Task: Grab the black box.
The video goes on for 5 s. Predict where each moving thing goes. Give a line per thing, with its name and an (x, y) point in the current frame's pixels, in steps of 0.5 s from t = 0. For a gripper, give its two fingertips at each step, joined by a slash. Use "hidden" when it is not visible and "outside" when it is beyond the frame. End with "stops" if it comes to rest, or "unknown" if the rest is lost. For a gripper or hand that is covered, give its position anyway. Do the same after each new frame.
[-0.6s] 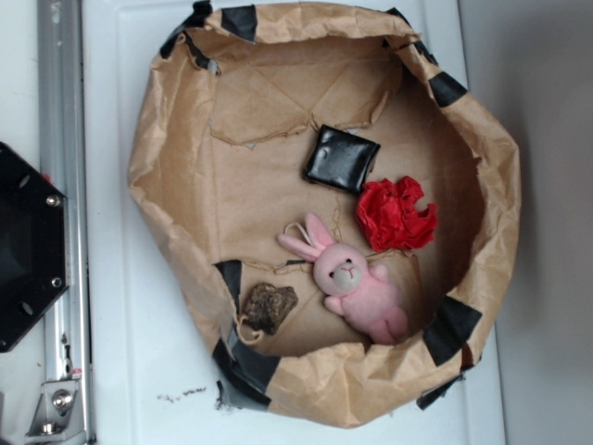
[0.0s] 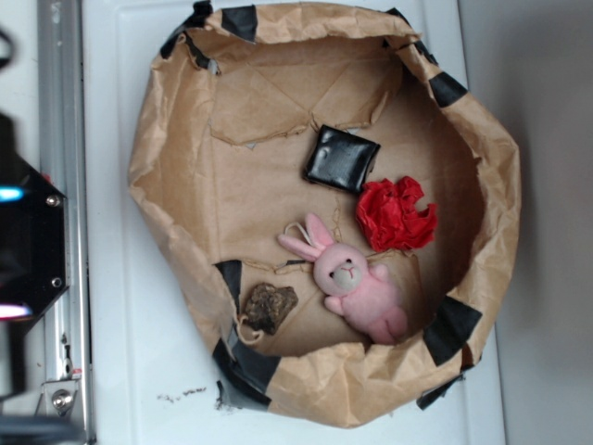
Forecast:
robot's right gripper: (15, 184)/(18, 335) (203, 142)/(207, 274) (205, 141)/(209, 273) (209, 142)/(211, 273) (355, 160)/(318, 253) (350, 115)/(310, 196) (350, 114)/(310, 195) (370, 104)/(332, 178) stops

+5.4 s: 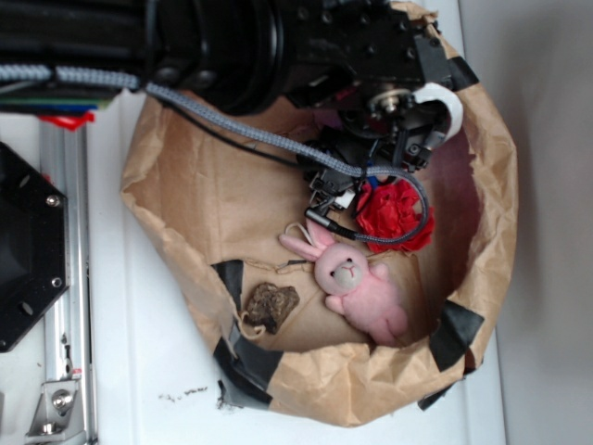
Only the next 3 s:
red crumpled paper: (394, 215) (387, 217) (361, 227) (375, 218) stops
pink plush bunny: (352, 284) (350, 285) (337, 292) stops
robot's right gripper: (362, 116)/(324, 183) (355, 124)/(314, 188) (301, 158)/(248, 209) (283, 164)/(240, 206) (298, 154)/(263, 196) (309, 106)/(275, 156) (276, 76)/(248, 146)

